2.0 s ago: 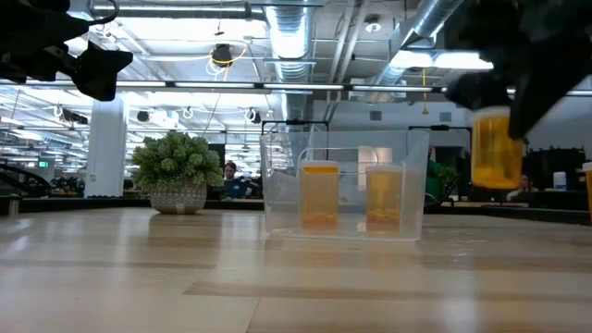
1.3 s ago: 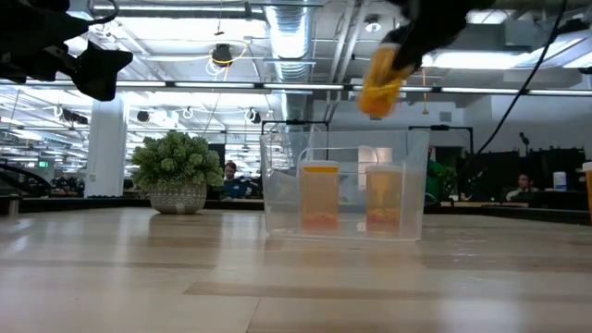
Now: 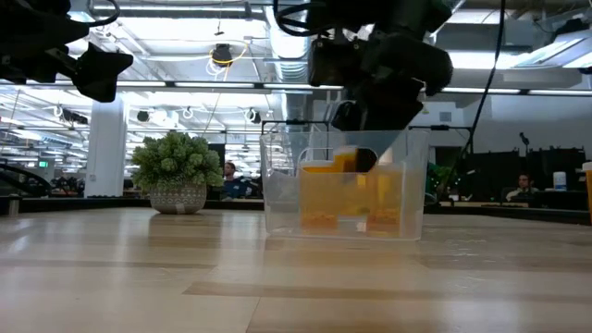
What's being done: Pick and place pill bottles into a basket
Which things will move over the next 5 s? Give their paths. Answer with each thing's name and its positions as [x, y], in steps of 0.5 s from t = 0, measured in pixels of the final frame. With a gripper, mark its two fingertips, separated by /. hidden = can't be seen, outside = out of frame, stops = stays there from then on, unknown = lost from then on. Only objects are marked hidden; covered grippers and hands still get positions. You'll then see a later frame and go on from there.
amber pill bottle with white cap: [352, 180] [354, 191] stops
amber pill bottle with white cap: [589, 194] [589, 194] [589, 194] [589, 194] [589, 194] [589, 194] [589, 194] [589, 194] [589, 194] [579, 190] [506, 104]
robot's right gripper: [361, 171]/[349, 177] [370, 164]/[356, 172] [385, 83]/[368, 100] [465, 94]/[445, 109] outside/[561, 112] outside outside/[590, 141] outside/[590, 163] outside/[590, 186] outside/[576, 187] [541, 85]/[498, 102]

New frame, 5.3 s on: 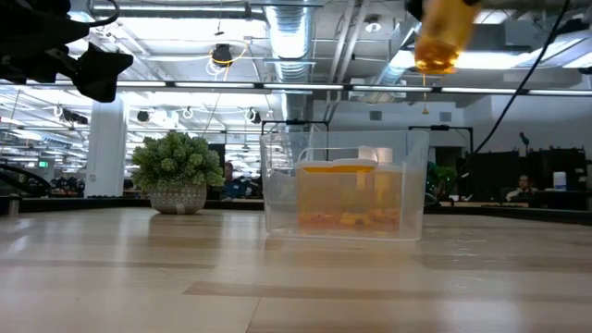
amber pill bottle with white cap: [446, 31] [374, 63] [324, 107] [314, 139] [324, 165] [322, 191] stops
robot's right gripper: [464, 9]/[433, 35] [391, 54]/[371, 72] [325, 89]/[312, 101] [319, 122]/[307, 131] [328, 139]/[315, 148] [303, 132]/[294, 141] [284, 55]/[278, 68] [423, 58]/[378, 100] [459, 15]/[401, 60] [561, 18]/[486, 76] outside/[553, 76]

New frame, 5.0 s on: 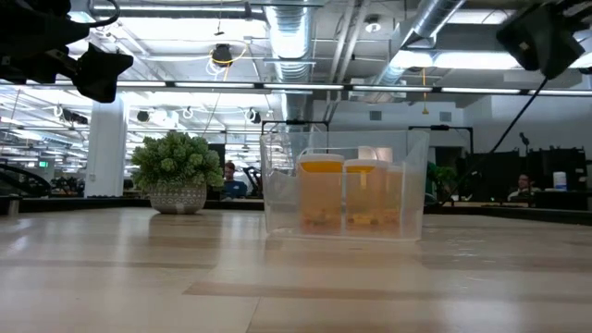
large amber pill bottle with white cap: hidden hidden hidden hidden hidden hidden [548, 144] [456, 76] [381, 105] [381, 114] [373, 157]
robot's right gripper: outside/[553, 76] outside/[559, 95] outside outside outside outside outside/[548, 176] [475, 41]/[432, 63] [387, 108]/[366, 114] [400, 101]/[376, 110] [392, 153]/[365, 159]

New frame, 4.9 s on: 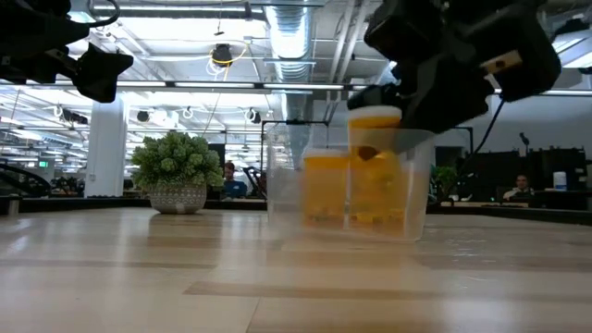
amber pill bottle with white cap: [371, 194] [378, 196] stops
large amber pill bottle with white cap: [375, 149] [366, 187] [341, 206] stops
robot's right gripper: [393, 151]/[367, 157] [380, 151]/[351, 160] [367, 110]/[334, 124] outside outside outside outside outside outside outside outside

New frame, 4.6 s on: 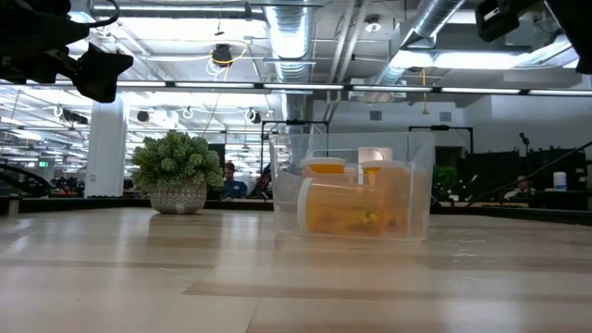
robot's right gripper: outside outside outside outside/[497, 8] outside/[482, 24] outside/[486, 11] outside outside/[483, 26] [498, 8]/[469, 39] [497, 41]/[468, 69] [505, 53]/[472, 79]

